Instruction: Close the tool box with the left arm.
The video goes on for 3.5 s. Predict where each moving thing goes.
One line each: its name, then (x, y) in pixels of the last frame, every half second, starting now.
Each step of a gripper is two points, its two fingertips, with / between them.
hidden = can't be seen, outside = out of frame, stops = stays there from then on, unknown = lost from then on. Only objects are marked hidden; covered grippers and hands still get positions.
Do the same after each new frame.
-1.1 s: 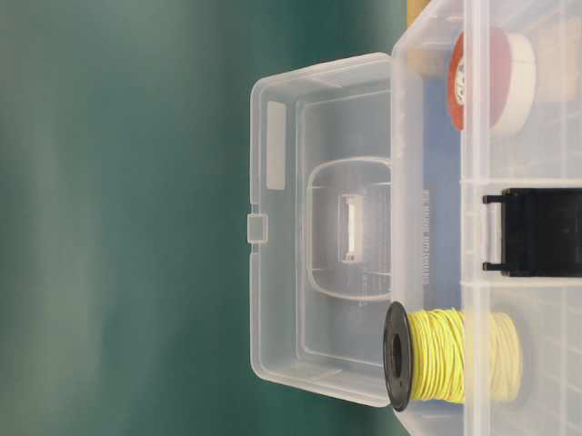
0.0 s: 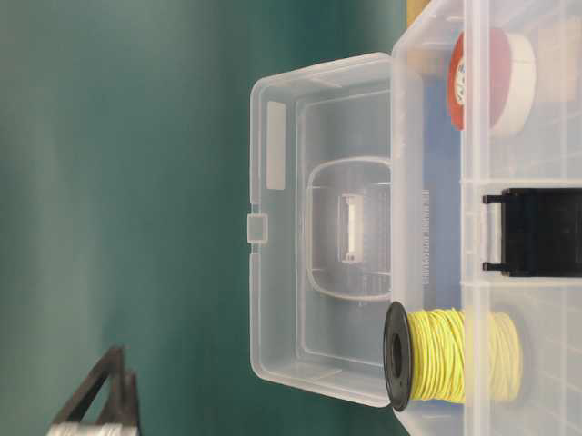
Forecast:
clear plastic toolbox lid: (324, 229) (324, 229) (324, 229) (310, 229) (288, 230) (338, 226) (388, 223) (388, 223)
black robot gripper: (117, 347)/(123, 350) (211, 266)/(216, 270) (270, 264)/(275, 270) (244, 262)/(249, 268) (198, 275)/(205, 284) (221, 352)/(230, 369) outside outside

